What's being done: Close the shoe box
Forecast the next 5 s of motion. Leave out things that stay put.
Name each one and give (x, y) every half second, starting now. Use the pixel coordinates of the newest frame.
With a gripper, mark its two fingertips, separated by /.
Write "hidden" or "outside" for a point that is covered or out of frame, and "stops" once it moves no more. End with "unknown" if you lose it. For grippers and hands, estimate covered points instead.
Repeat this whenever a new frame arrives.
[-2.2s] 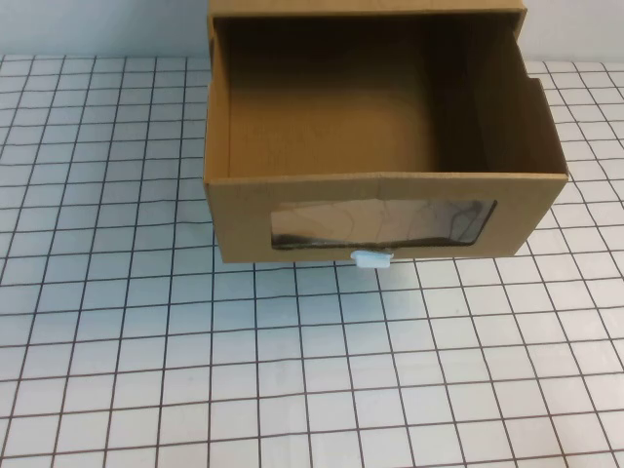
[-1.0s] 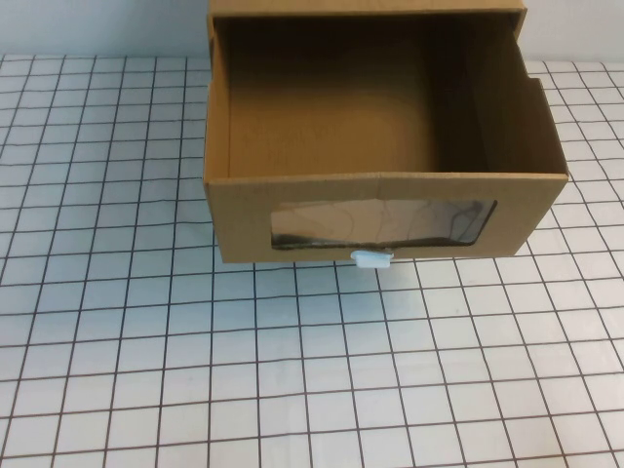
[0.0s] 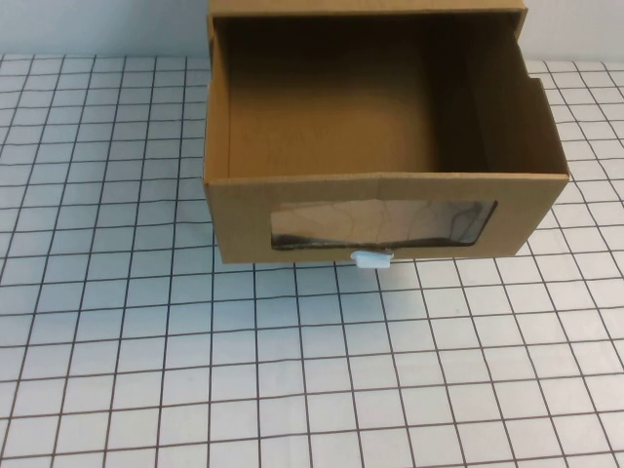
brown cardboard shoe box drawer: (374, 139) (374, 139) (374, 139) (374, 139) (375, 140) (375, 140) (371, 129) (369, 113) (368, 110) (366, 95) (362, 77)
right gripper: outside outside outside outside (343, 283)/(344, 270) (333, 260)/(333, 250) (322, 215)/(322, 205) (307, 223)/(306, 212) (295, 254)/(293, 244) (315, 172)/(314, 163) (318, 116)/(318, 107)

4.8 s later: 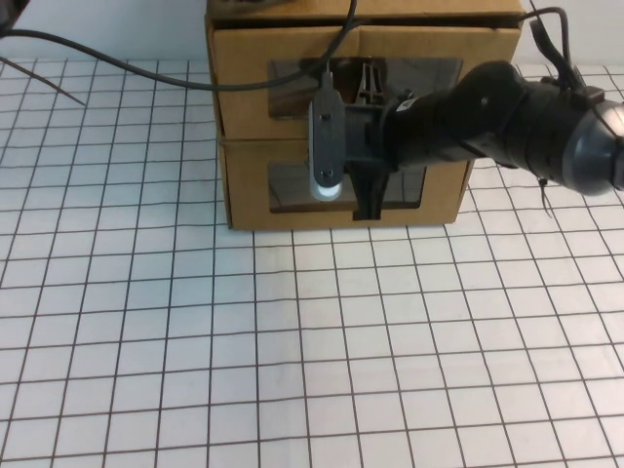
left gripper: (240, 6)/(252, 2) (239, 5)/(251, 2) (238, 4)/(250, 1) (238, 4)/(250, 1) outside outside outside outside (7, 388)/(1, 378) (16, 390)/(4, 381) outside
right gripper: (323, 117)/(323, 108) (313, 123)/(313, 114) (315, 149)/(315, 139) (338, 89)/(339, 80) (345, 76)/(346, 66) outside outside outside outside outside outside

